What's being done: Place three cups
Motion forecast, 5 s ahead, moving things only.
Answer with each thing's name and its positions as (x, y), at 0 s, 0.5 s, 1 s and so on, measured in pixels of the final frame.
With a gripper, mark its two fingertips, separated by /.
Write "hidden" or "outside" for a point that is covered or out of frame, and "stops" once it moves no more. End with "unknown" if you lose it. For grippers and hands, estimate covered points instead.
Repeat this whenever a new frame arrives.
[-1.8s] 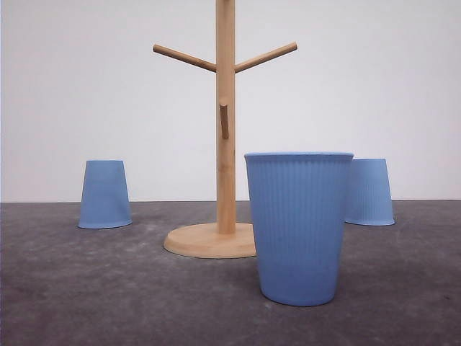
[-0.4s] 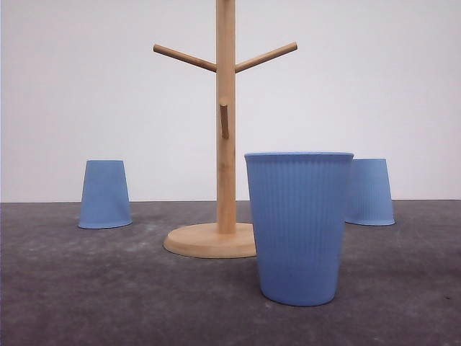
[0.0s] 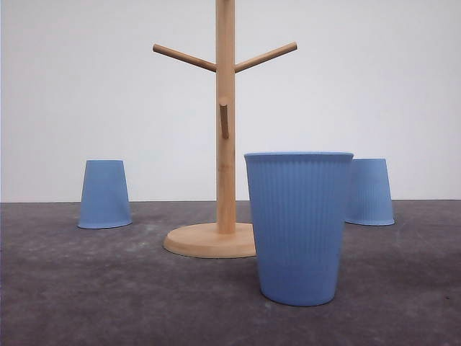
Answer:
blue ribbed cup: (105, 195) (105, 195) (105, 195) (106, 195) (108, 193) (108, 176) (102, 129) (95, 79) (102, 58) (119, 46) (159, 65)
left gripper: outside (12, 17)/(7, 21) (86, 75)/(35, 93) (112, 136)/(65, 151) (131, 183)/(88, 195) (128, 166)/(88, 176) (120, 114)/(79, 131) (110, 58)/(72, 88) (114, 31)/(86, 73) (128, 15)/(108, 66) (168, 35)/(147, 86)

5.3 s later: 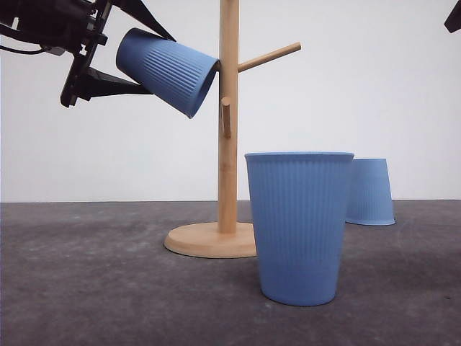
blue ribbed cup: (368, 192) (368, 192) (368, 192) (368, 192) (368, 192) (368, 192) (370, 185) (379, 150) (400, 86) (393, 44) (336, 42)
left gripper: (176, 41)/(156, 93) (177, 41)/(149, 104) (114, 37)/(69, 90) (58, 68)/(4, 117) (55, 54)/(3, 102) (53, 55)/(4, 100) (52, 57)/(2, 100) (51, 58)/(1, 101) (51, 58)/(1, 100) (51, 57)/(2, 98) (52, 54)/(2, 94)
right gripper: (445, 25)/(451, 32) (445, 25)/(451, 32) (445, 25)/(451, 32) (408, 70)/(420, 75) (355, 117)/(398, 125) (342, 159)/(386, 168) (347, 181)/(389, 188) (356, 146)/(398, 157) (380, 63)/(418, 103) (375, 11)/(407, 67) (317, 13)/(343, 67)

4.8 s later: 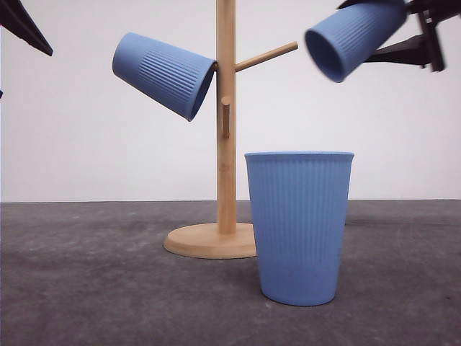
blue ribbed cup: (355, 37) (297, 52) (289, 67) (285, 76) stops
blue ribbed cup: (299, 227) (299, 227) (299, 227) (305, 226) (319, 222) (333, 218) (314, 176) (250, 75) (211, 16) (199, 4) (194, 0)
left gripper: (52, 54)/(2, 94) (53, 53)/(3, 93) (53, 53)/(3, 93) (53, 52)/(3, 93) (54, 52)/(4, 93) (54, 51)/(5, 93) (72, 40)/(32, 87) (114, 14)/(98, 73) (156, 0)/(162, 54) (198, 0)/(224, 30) (217, 0)/(251, 14)
right gripper: (337, 8)/(362, 61) (277, 24)/(307, 79) (278, 37)/(310, 93) (291, 65)/(322, 117) (324, 119)/(350, 157) (357, 173)/(378, 196) (353, 173)/(367, 189) (299, 100)/(302, 117) (264, 45)/(261, 61) (250, 11)/(246, 23) (262, 0)/(254, 41)

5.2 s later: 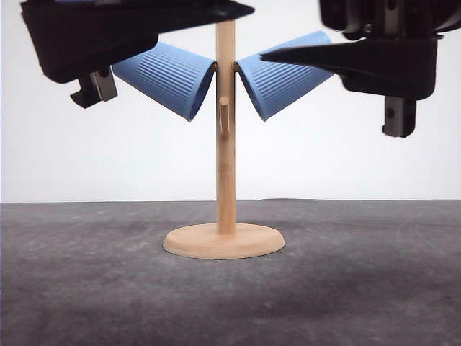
blue ribbed cup: (194, 0) (223, 0) (216, 35) (205, 75) (213, 125) (222, 133) (226, 135) (223, 136) stops
left gripper: (220, 0)/(254, 10) (227, 0)/(253, 55) (227, 0)/(230, 74) (235, 44)/(221, 117) (243, 95)/(231, 160) (247, 81)/(237, 157) (261, 52)/(248, 147) (211, 58)/(189, 150) (99, 91)/(66, 158) (30, 100)/(0, 153) (11, 107)/(0, 120)
right gripper: (270, 0)/(260, 56) (349, 29)/(342, 88) (351, 41)/(360, 94) (351, 48)/(361, 98) (351, 49)/(362, 99) (353, 51)/(364, 102) (358, 60)/(371, 111) (371, 91)/(388, 136) (388, 133)/(413, 169) (426, 175)/(454, 189) (437, 179)/(446, 185)

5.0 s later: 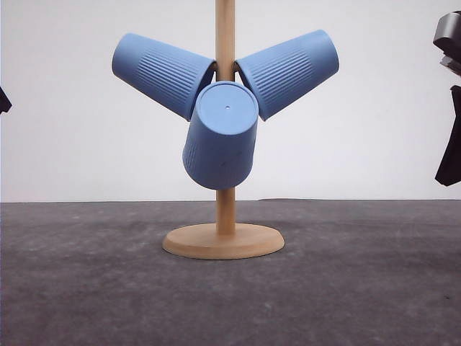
left gripper: (11, 107)/(0, 121) (10, 105)/(5, 110) outside outside outside outside outside outside outside outside outside
right gripper: (437, 180)/(447, 185) (427, 169)/(434, 176) (417, 157)/(424, 164) (413, 147)/(420, 153) (439, 136)/(445, 141) (454, 129)/(460, 134) outside outside outside outside outside

